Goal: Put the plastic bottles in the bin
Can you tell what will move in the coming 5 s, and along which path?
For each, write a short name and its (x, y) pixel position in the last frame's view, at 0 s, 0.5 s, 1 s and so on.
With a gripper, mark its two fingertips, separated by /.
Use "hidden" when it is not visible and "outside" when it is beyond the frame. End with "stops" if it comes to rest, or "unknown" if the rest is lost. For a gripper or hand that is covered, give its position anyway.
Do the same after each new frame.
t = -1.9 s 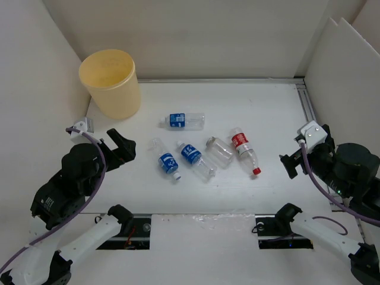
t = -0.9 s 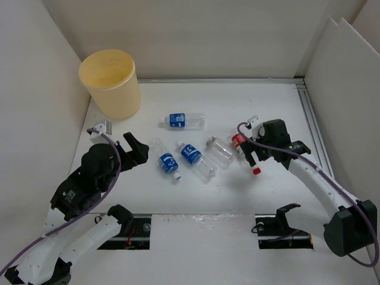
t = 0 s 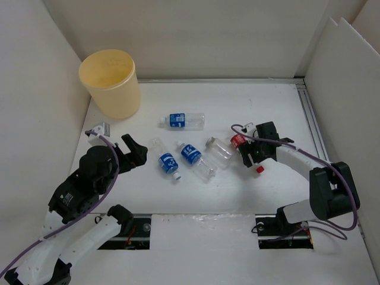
red-label plastic bottle: (246, 151) (253, 146) (251, 131) (243, 124) (236, 128) (235, 126) (152, 73) hidden hidden hidden (101, 85)
robot's left gripper: (126, 154)/(147, 147) (125, 155)/(146, 148) (160, 132)/(179, 130) (222, 131)/(240, 136) (222, 122)/(242, 125) (228, 116)/(237, 116) (139, 62)/(148, 55) (87, 49)/(95, 39) (81, 58)/(96, 42) (86, 50)/(106, 35) (143, 108)/(162, 103)
robot's right gripper: (244, 162)/(257, 155) (248, 159)/(255, 156) (256, 135)/(265, 130) (243, 141)/(250, 134) (236, 147)/(243, 139) (232, 149)/(241, 136) (237, 154)/(252, 135) (233, 166)/(245, 148) (232, 164)/(245, 146) (229, 157)/(243, 141) (221, 154)/(233, 140)

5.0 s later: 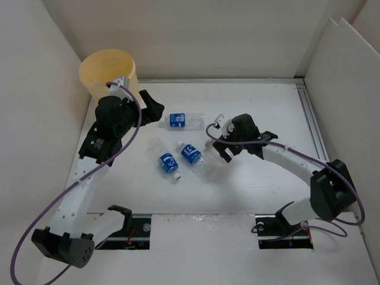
clear unlabeled plastic jar: (220, 151) (217, 151) (228, 139) (233, 122) (239, 116) (243, 115) (243, 115) (161, 73) (133, 70) (118, 77) hidden
robot's left gripper: (143, 110)/(162, 105) (136, 117)/(156, 113) (137, 117)/(157, 112) (189, 110)/(205, 112) (225, 116)/(242, 121) (228, 113)/(245, 117) (235, 115)/(244, 117) (168, 68)/(182, 61) (76, 43)/(88, 29) (91, 63)/(107, 49) (88, 69)/(107, 54)
robot's right gripper: (221, 155)/(233, 140) (218, 157)/(227, 147) (225, 150)/(237, 140) (229, 132)/(241, 119) (236, 132)/(249, 118) (237, 134)/(249, 119) (235, 134)/(247, 119) (239, 137)/(255, 120) (241, 140)/(257, 122) (235, 141)/(250, 124) (208, 154)/(218, 136)

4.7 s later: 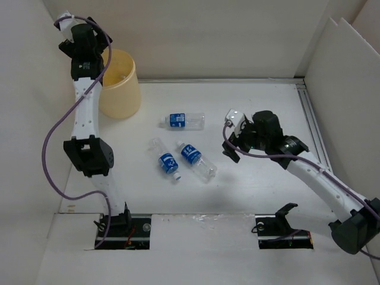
blue-label plastic bottle: (197, 160) (197, 160) (197, 159) (199, 152) (208, 119) (206, 115) (206, 113) (189, 104) (117, 56) hidden (115, 80)
robot's left gripper: (83, 50)/(100, 34) (100, 93)/(119, 83) (109, 116)/(129, 107) (115, 123)/(134, 115) (149, 116)/(163, 113) (184, 112)/(200, 111) (197, 111)/(213, 109) (177, 86)/(186, 82) (90, 45)/(99, 37) (74, 56)/(81, 48) (77, 51)/(93, 35)
robot's right gripper: (223, 151)/(234, 133) (202, 157)/(212, 141) (195, 165)/(207, 152) (203, 168)/(206, 165) (212, 130)/(222, 122) (205, 130)/(214, 122) (204, 134)/(212, 125) (210, 138)/(225, 122) (218, 160)/(232, 145) (207, 169)/(218, 152) (182, 161)/(194, 143)

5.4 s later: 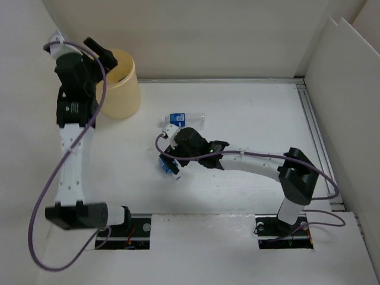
blue-label plastic bottle: (165, 159) (165, 159) (180, 159) (187, 139) (187, 130) (182, 122) (123, 64) (111, 67) hidden (112, 80) (112, 80)
robot's left gripper: (90, 67)/(109, 52) (106, 112)/(125, 101) (110, 124)/(129, 114) (148, 128)/(163, 123) (171, 120)/(186, 116) (178, 113)/(185, 110) (96, 42)/(103, 34) (81, 54)/(88, 44) (81, 62)/(95, 44) (130, 106)/(147, 96) (127, 125)/(146, 119)
robot's right gripper: (167, 165)/(180, 150) (160, 165)/(175, 152) (170, 169)/(179, 163) (189, 140)/(198, 133) (185, 139)/(193, 132) (179, 148)/(192, 133) (202, 148)/(216, 134) (209, 144)/(223, 131) (201, 114)/(211, 97) (194, 120)/(199, 104) (193, 125)/(199, 110)

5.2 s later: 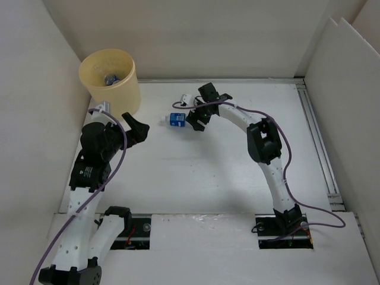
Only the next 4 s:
blue-label plastic bottle: (183, 121) (179, 118) (174, 117) (168, 119) (155, 108) (126, 73) (102, 61) (110, 74) (113, 77)
robot's left gripper: (129, 132)/(147, 125) (138, 133)/(155, 128) (153, 134)/(166, 130) (164, 123)/(177, 119) (164, 115)/(171, 112) (105, 55)/(110, 46) (84, 54)/(93, 38) (85, 49)/(98, 32) (89, 123)/(113, 117)
robot's right gripper: (195, 129)/(199, 117) (193, 135)/(197, 125) (195, 131)/(201, 120) (179, 137)/(187, 126) (174, 143)/(185, 126) (192, 163)/(204, 146) (194, 169)/(205, 152) (214, 154)/(230, 134) (295, 148)/(320, 131)

